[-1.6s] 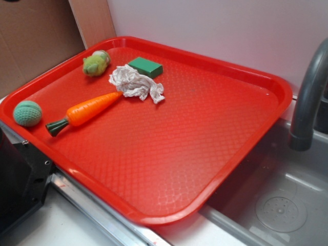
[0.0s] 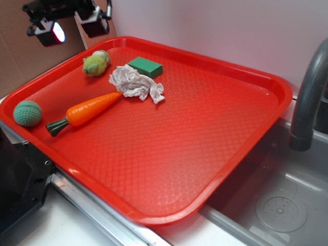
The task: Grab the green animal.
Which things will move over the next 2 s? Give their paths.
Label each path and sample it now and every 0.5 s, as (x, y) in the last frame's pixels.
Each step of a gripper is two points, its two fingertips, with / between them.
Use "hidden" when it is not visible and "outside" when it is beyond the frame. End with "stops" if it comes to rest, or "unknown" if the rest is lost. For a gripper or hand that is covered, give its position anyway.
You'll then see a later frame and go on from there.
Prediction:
green plush animal: (96, 64) (99, 60) (99, 59) (92, 46) (74, 20)
robot's right gripper: (60, 40)/(96, 31) (82, 60)/(114, 54) (93, 64)/(116, 62) (88, 63)/(106, 61) (82, 30)/(103, 27)

